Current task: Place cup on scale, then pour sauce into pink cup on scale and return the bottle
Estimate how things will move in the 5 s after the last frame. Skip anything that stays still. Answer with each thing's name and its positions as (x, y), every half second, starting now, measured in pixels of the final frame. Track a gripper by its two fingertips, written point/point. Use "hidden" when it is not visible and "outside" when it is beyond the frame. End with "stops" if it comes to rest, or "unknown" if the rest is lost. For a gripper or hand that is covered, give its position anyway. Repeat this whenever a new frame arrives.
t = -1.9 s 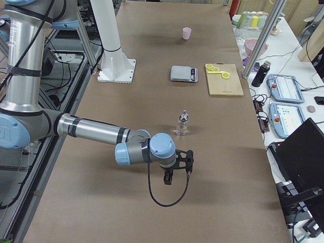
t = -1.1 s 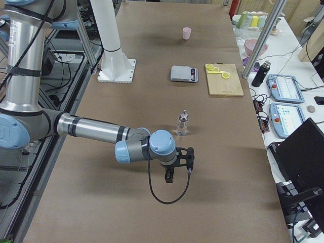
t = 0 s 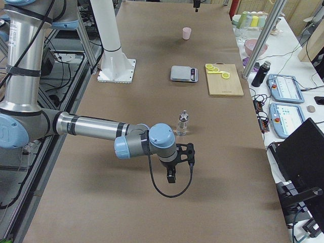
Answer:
pink cup: (187, 33) (187, 33) (187, 33) (187, 33) (187, 33) (188, 33) (189, 33) (191, 32) (192, 32) (192, 37) (191, 43)
robot's left gripper: (194, 9)/(196, 13) (191, 18)/(193, 22) (189, 24)/(190, 27) (187, 28)/(188, 31) (186, 30)/(187, 32) (187, 31)/(187, 31) (188, 31)/(188, 31) (189, 29)/(189, 29) (191, 29)/(191, 29) (191, 34)/(191, 34) (188, 41)/(188, 41)
robot's right gripper: (173, 161)/(174, 179) (168, 157)/(172, 175) (166, 160)/(173, 177) (167, 151)/(177, 165) (168, 141)/(179, 154) (175, 142)/(187, 153) (184, 138)/(197, 146) (182, 132)/(195, 140) (180, 130)/(192, 139) (178, 127)/(190, 137) (179, 124)/(191, 134)

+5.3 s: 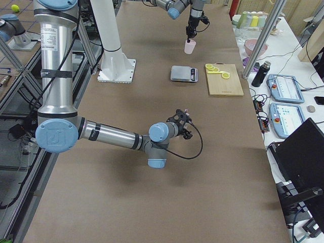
pink cup: (190, 47) (191, 53) (190, 58) (189, 63) (186, 66) (186, 67) (186, 68) (186, 68) (186, 68) (186, 68) hidden
clear glass sauce bottle: (183, 124) (184, 124) (183, 124) (182, 124) (182, 124) (183, 124) (183, 124) (183, 123) (185, 118) (192, 104) (195, 93)
robot's left gripper: (188, 44)/(188, 44) (189, 50)/(189, 50) (189, 54)/(189, 54) (186, 60)/(186, 60) (184, 63)/(184, 63) (184, 64)/(185, 65) (184, 59)/(189, 64) (185, 51)/(190, 55) (187, 36)/(190, 40) (192, 21)/(194, 25) (189, 7)/(190, 12)
robot's right gripper: (179, 122)/(190, 132) (179, 122)/(190, 132) (177, 121)/(187, 130) (176, 118)/(186, 128) (179, 117)/(189, 127) (181, 116)/(192, 125) (182, 117)/(192, 125) (182, 119)/(189, 125) (182, 114)/(190, 120) (189, 100)/(197, 106) (196, 87)/(205, 92)

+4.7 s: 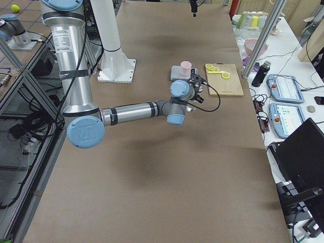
clear glass sauce bottle: (194, 99) (196, 90) (197, 80) (194, 78) (189, 78) (184, 78) stops
robot's left gripper: (192, 15)/(194, 19) (186, 5)/(187, 9) outside/(180, 4) outside/(180, 1) stops
robot's right gripper: (192, 95)/(200, 100) (198, 84)/(207, 88) (197, 75)/(205, 79) (191, 70)/(200, 73) (187, 72)/(195, 74) (182, 75)/(189, 77) (180, 77)/(187, 79) (181, 79)/(188, 81) (182, 80)/(190, 81) stops

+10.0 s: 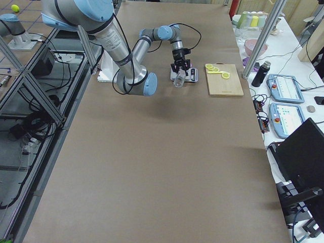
clear glass sauce bottle: (180, 77) (179, 77) (179, 76) (179, 75) (180, 74) (180, 73) (181, 72) (182, 72) (183, 73) (189, 80) (188, 93)
robot's right gripper: (179, 79)/(187, 77) (179, 79)/(186, 77) (178, 78)/(185, 76) (178, 77)/(186, 75) (178, 77)/(186, 74) (178, 76)/(186, 73) (180, 75)/(187, 73) (181, 75)/(188, 73) (182, 75)/(189, 73) (187, 80)/(195, 78) (188, 87)/(196, 88)

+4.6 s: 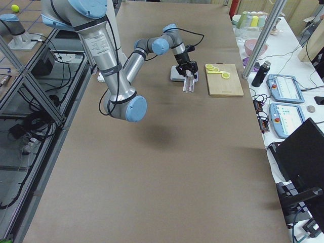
clear glass sauce bottle: (189, 81) (188, 94) (186, 107) (184, 118) (183, 126) (182, 134) (183, 141) (187, 144) (192, 145) (196, 144) (194, 138)
robot's right gripper: (188, 80)/(196, 79) (188, 89)/(196, 89) (183, 100)/(192, 104) (184, 115)/(193, 120) (184, 118)/(193, 123) (181, 125)/(190, 131) (182, 133)/(191, 140) (186, 138)/(195, 146) (193, 142)/(201, 150) (195, 136)/(204, 143) (193, 131)/(202, 137)

